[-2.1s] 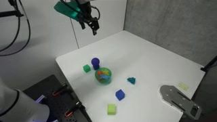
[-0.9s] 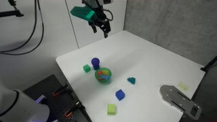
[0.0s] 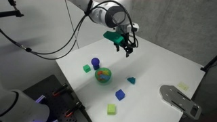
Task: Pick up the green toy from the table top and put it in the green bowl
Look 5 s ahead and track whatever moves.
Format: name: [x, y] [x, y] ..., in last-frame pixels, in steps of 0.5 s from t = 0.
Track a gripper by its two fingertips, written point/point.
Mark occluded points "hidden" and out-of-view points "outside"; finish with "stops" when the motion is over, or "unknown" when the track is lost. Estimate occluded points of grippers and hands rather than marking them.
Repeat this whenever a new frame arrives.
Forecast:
dark teal-green toy: [132, 80] [132, 80] [132, 80] [132, 80] [132, 80] [132, 80] [132, 80] [132, 80] [132, 79] [126, 73] [118, 65]
gripper: [127, 57]/[118, 52] [133, 61]/[125, 56] [134, 66]/[127, 60] [136, 76]/[130, 69] [136, 83]/[130, 76] [135, 84]/[130, 77] [135, 82]/[130, 75] [134, 83]/[130, 77] [134, 81]/[132, 78] [132, 73]/[130, 71] [121, 67]/[118, 64]

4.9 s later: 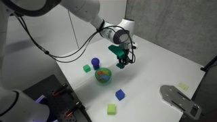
dark teal-green toy: [120, 66] [108, 66] [100, 69] [98, 72] [96, 74] [96, 74] [98, 73] stops
gripper: [123, 67]/[120, 65] [109, 67]/[106, 64] [100, 71]/[97, 69] [99, 74]/[96, 72] [99, 76]/[95, 73] [99, 75]/[96, 73] [101, 74]/[97, 71] [107, 70]/[100, 66] [111, 65]/[103, 60] [115, 57]/[106, 51] [116, 41]/[106, 35]

